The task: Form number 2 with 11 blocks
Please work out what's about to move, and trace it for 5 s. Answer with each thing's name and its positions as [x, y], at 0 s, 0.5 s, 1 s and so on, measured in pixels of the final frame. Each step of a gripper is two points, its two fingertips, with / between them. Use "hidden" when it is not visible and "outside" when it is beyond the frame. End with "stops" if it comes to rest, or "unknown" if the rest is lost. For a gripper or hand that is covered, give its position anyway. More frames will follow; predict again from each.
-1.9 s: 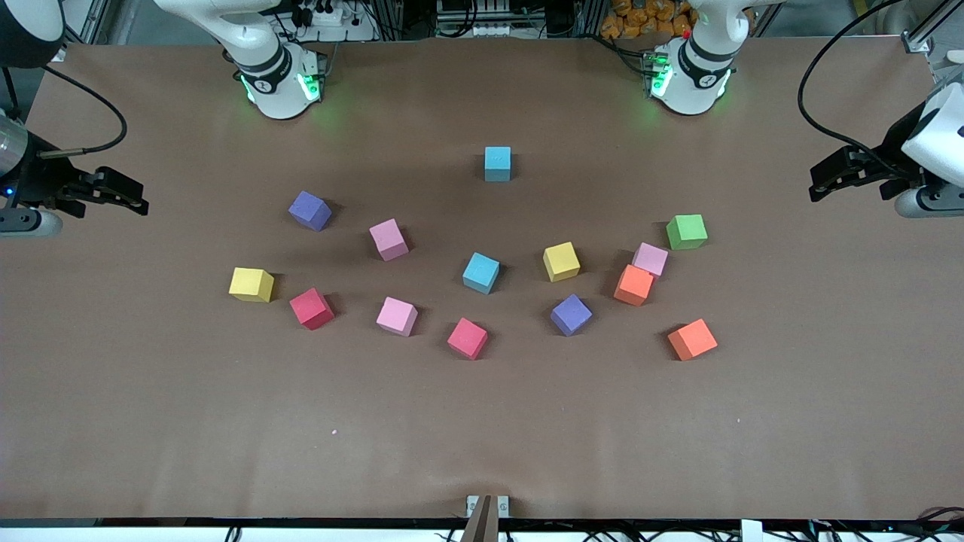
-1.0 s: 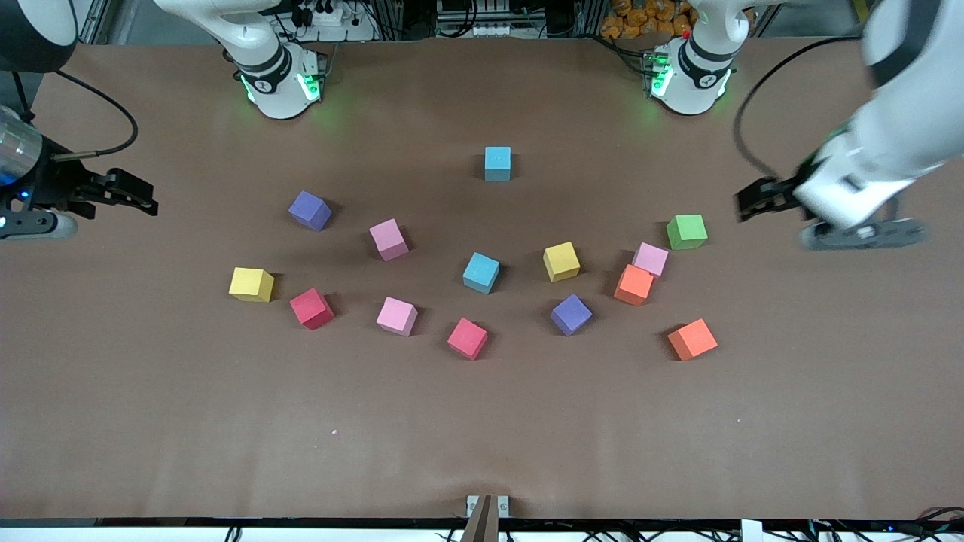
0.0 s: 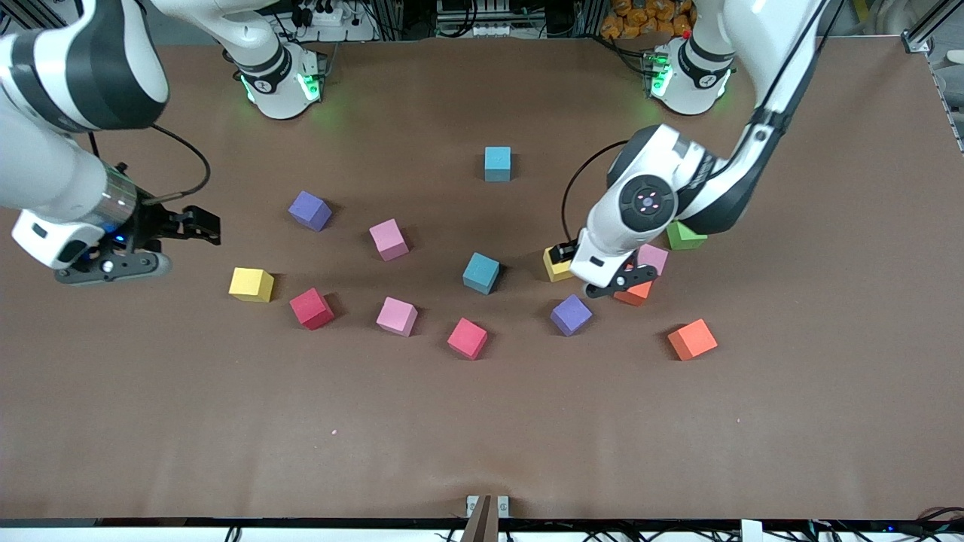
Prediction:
yellow block: [560, 262] [560, 262] [560, 262] [560, 262] [550, 236] [543, 207] [542, 186] [539, 174] [534, 169] [528, 165] [527, 164]
robot's left gripper: [561, 259]/[602, 246] [546, 260]/[584, 245] [544, 265]/[580, 252] [554, 268]/[576, 257] [551, 249]/[567, 234] [540, 208]/[552, 191] [544, 193]/[550, 173] [538, 182]/[540, 162] [536, 181]/[536, 161] [528, 174]/[527, 154] [528, 174]/[527, 154]
robot's right gripper: [166, 249]/[219, 241] [234, 270]/[283, 257] [283, 301]/[327, 287] [302, 288]/[344, 274] [318, 280]/[358, 265] [330, 261]/[367, 242] [342, 263]/[377, 240] [363, 260]/[395, 237] [364, 252]/[395, 231] stops

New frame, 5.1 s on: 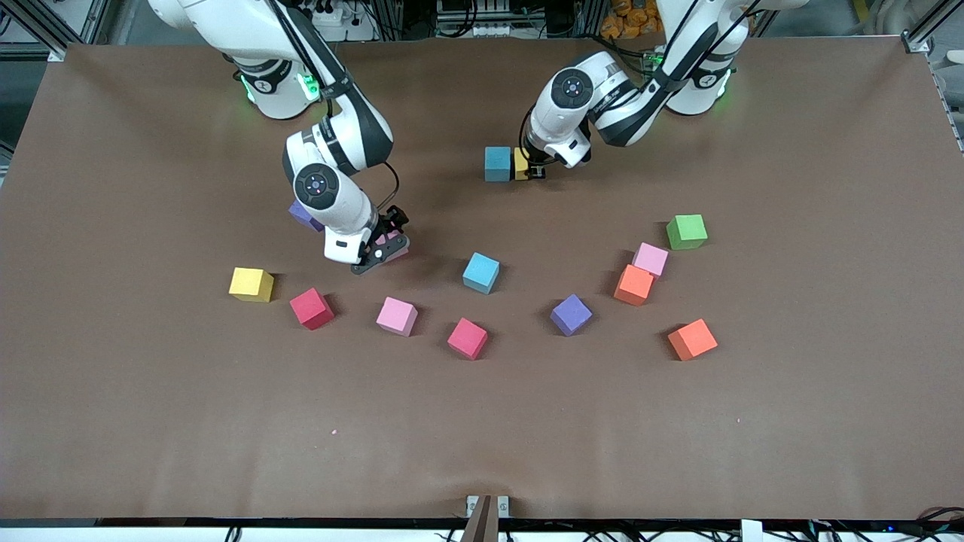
pink block: [390, 242] [391, 242] [392, 242] hidden hidden hidden [447, 196] [449, 189] [456, 175] [461, 167] [464, 165]
robot's left gripper: [528, 174]/[526, 154] [525, 173]/[524, 154] [522, 172]/[521, 153] [520, 170]/[519, 150] [524, 180]/[521, 146] [507, 171]/[506, 137] [513, 185]/[522, 150] [569, 253]/[589, 218] [592, 311]/[619, 279] [588, 321]/[617, 291] [580, 330]/[607, 299]
robot's right gripper: [366, 251]/[399, 230] [375, 246]/[407, 227] [373, 246]/[405, 228] [374, 246]/[403, 231] [379, 246]/[397, 233] [385, 250]/[397, 231] [425, 221]/[432, 201] [451, 195]/[452, 175] [453, 186]/[453, 166] [458, 175]/[459, 156] [461, 175]/[462, 156]

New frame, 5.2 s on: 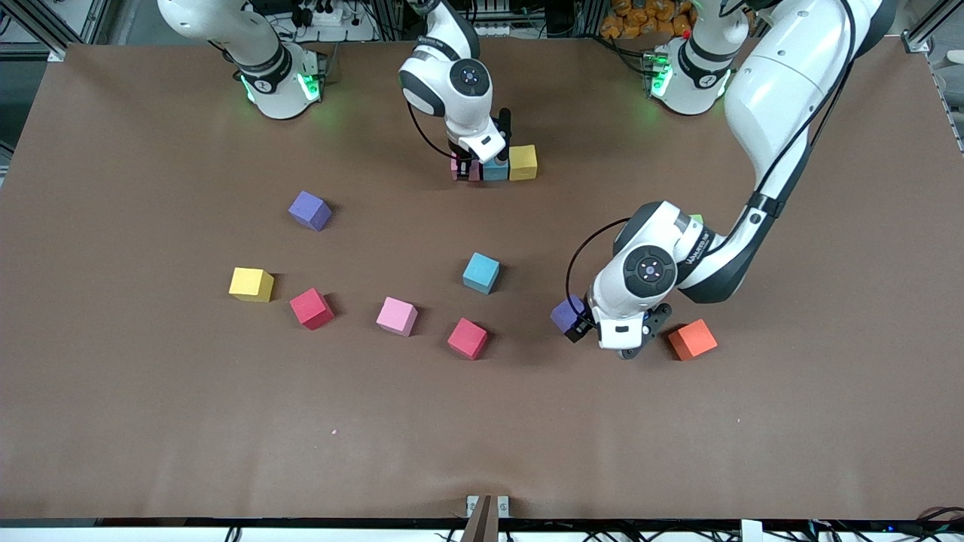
purple block: [571, 315] [571, 315] [571, 315] [571, 315] [575, 309] [579, 303] [580, 285] hidden hidden hidden hidden
robot's left gripper: [575, 330]/[602, 299] [561, 328]/[587, 299] [565, 332]/[591, 303] [563, 332]/[588, 305] [565, 327]/[580, 310] [569, 318]/[586, 304] [576, 292]/[595, 279] [560, 261]/[582, 253] [532, 228]/[554, 224] [514, 200]/[535, 198] [512, 197]/[533, 193]
robot's right gripper: [462, 175]/[463, 156] [463, 176]/[465, 156] [467, 177]/[470, 151] [465, 181]/[469, 148] [452, 185]/[459, 151] [440, 192]/[449, 158] [400, 232]/[419, 199] [347, 278]/[377, 249] [293, 318]/[329, 292] stops

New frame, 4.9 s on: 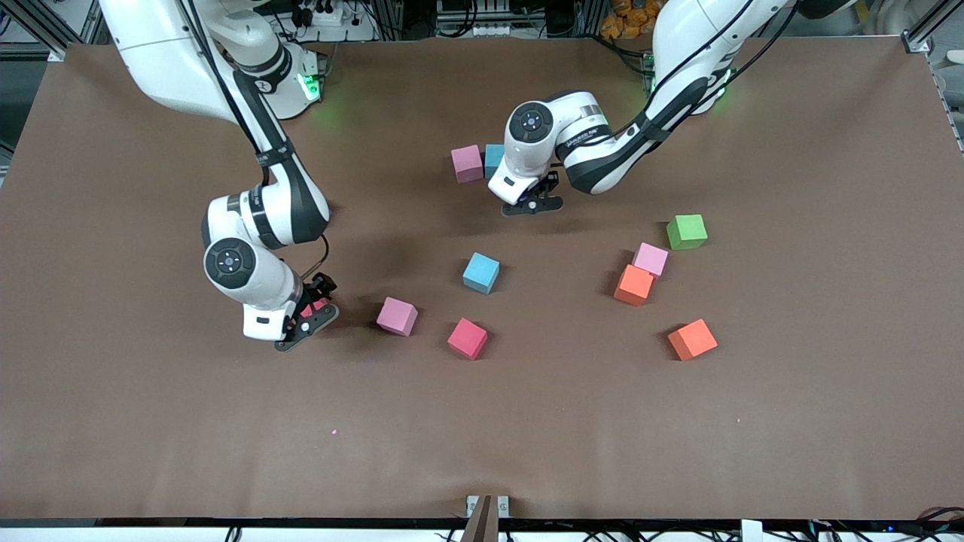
red block: [312, 309] [312, 309] [313, 309] [315, 310] [316, 310] [351, 298] [390, 281] [413, 269] [392, 280] [381, 286] [380, 286]
robot's left gripper: [513, 197]/[534, 194] [511, 195]/[532, 192] [511, 194]/[532, 192] [509, 192]/[539, 188] [504, 203]/[542, 197] [507, 248]/[544, 232] [502, 280]/[528, 251] [486, 286]/[505, 253] [479, 291]/[498, 258] [475, 286]/[494, 254] [477, 289]/[490, 266]
robot's right gripper: [292, 322]/[326, 297] [292, 325]/[326, 302] [294, 325]/[327, 301] [302, 322]/[323, 307] [308, 319]/[329, 305] [339, 302]/[361, 290] [378, 285]/[401, 275] [412, 259]/[435, 252] [386, 273]/[409, 266] [367, 283]/[390, 274] [366, 283]/[389, 275]

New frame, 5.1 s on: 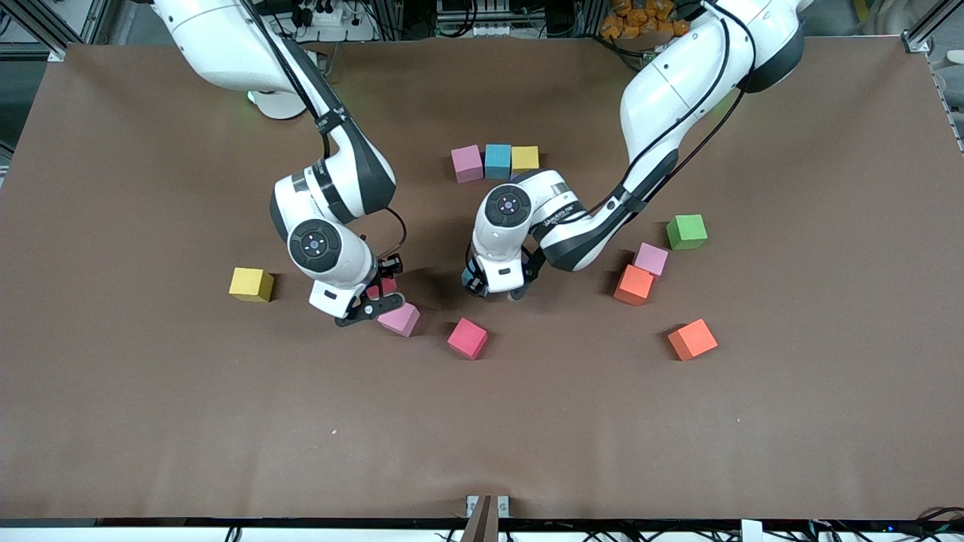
light blue block: [479, 274] [496, 265] [519, 246] hidden hidden hidden hidden hidden hidden hidden hidden
robot's left gripper: [477, 288]/[490, 268] [487, 280]/[506, 266] [512, 247]/[536, 241] [517, 236]/[541, 234] [511, 226]/[535, 226] [512, 224]/[536, 224] [512, 222]/[536, 222] [509, 219]/[532, 219] [510, 217]/[534, 217] [507, 219]/[541, 218] [512, 224]/[552, 219]
robot's right gripper: [366, 283]/[389, 275] [367, 283]/[390, 274] [370, 281]/[393, 272] [371, 281]/[394, 272] [371, 281]/[394, 272] [375, 280]/[398, 268] [370, 286]/[390, 272] [371, 291]/[389, 273] [372, 301]/[385, 280] [373, 306]/[383, 284] [390, 302]/[398, 279]

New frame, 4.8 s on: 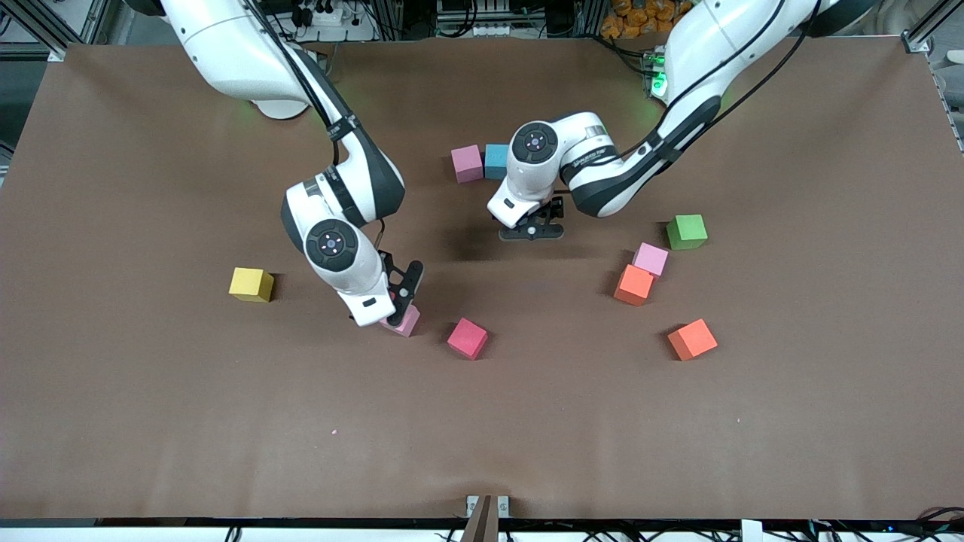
red block: hidden hidden [434, 262] [456, 246] [477, 229] [488, 221] [492, 219] [494, 217] stops
robot's left gripper: [507, 221]/[545, 219] [536, 243]/[577, 237] [594, 274]/[637, 275] [613, 278]/[654, 290] [616, 279]/[656, 292] [613, 280]/[652, 293] [616, 277]/[655, 290] [619, 280]/[643, 286] [630, 287]/[654, 291] [637, 281]/[664, 282] [628, 270]/[654, 265]
robot's right gripper: [376, 307]/[385, 284] [396, 296]/[403, 272] [443, 272]/[445, 248] [477, 250]/[476, 229] [489, 233]/[488, 212] [489, 232]/[488, 211] [494, 229]/[493, 208] [496, 227]/[496, 207] [499, 224]/[499, 204] [502, 228]/[500, 196] [501, 226]/[499, 192]

